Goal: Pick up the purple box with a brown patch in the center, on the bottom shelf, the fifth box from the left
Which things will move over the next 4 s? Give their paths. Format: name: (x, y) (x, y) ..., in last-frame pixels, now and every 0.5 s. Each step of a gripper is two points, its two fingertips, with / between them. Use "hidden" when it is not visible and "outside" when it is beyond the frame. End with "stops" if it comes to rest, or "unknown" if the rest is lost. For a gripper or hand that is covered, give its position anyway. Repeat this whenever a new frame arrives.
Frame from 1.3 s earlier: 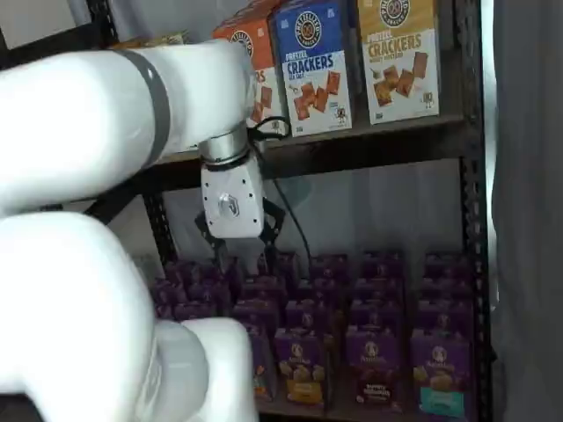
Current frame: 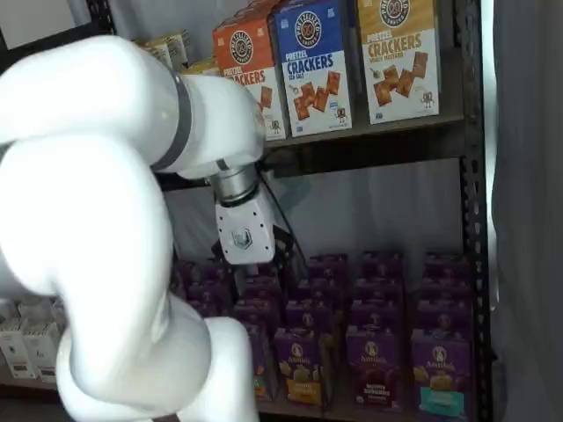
gripper: (243, 286)/(283, 284) (253, 303)/(292, 300) (264, 316)/(302, 313) (281, 319)/(317, 315) (292, 328)/(328, 325) (303, 337)/(337, 334) (316, 340)/(349, 336) (325, 337)/(358, 335) (331, 333)/(364, 330)

